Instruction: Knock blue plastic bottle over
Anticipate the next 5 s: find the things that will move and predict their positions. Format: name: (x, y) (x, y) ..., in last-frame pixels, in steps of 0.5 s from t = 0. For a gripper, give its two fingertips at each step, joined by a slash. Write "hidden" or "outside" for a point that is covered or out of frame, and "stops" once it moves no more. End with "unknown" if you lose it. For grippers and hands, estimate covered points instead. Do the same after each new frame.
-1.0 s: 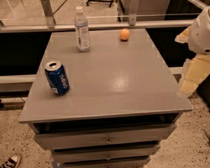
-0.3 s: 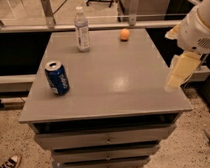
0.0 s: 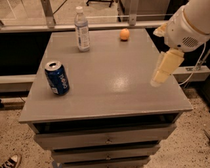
clear plastic bottle with blue and white label: (82, 31) (82, 31) (82, 31) (82, 31) (82, 31) (82, 31) (82, 31) (82, 31) (82, 31) (83, 30) (87, 29)
robot gripper: (155, 84)/(154, 33) (142, 81)/(143, 33) (137, 80)/(138, 32) (119, 75)/(125, 34) (98, 67)/(111, 31) (87, 63)/(102, 30) (81, 57)/(96, 29) (76, 50)/(91, 27) (71, 43)/(86, 26) (75, 37)/(83, 27) (80, 35)/(87, 27)

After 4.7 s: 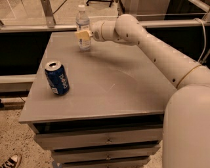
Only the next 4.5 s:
clear plastic bottle with blue and white label: (83, 30) (89, 29) (94, 28) (101, 34) (103, 43) (103, 52) (100, 58) (97, 64) (96, 67) (96, 68)
robot gripper: (76, 34)/(82, 28) (83, 36)/(89, 26) (89, 37)/(95, 25) (97, 44)/(102, 28) (100, 53)/(103, 35) (101, 61)/(102, 43) (98, 67)/(98, 50) (96, 73)/(95, 56) (98, 75)/(98, 52) (107, 72)/(109, 41)

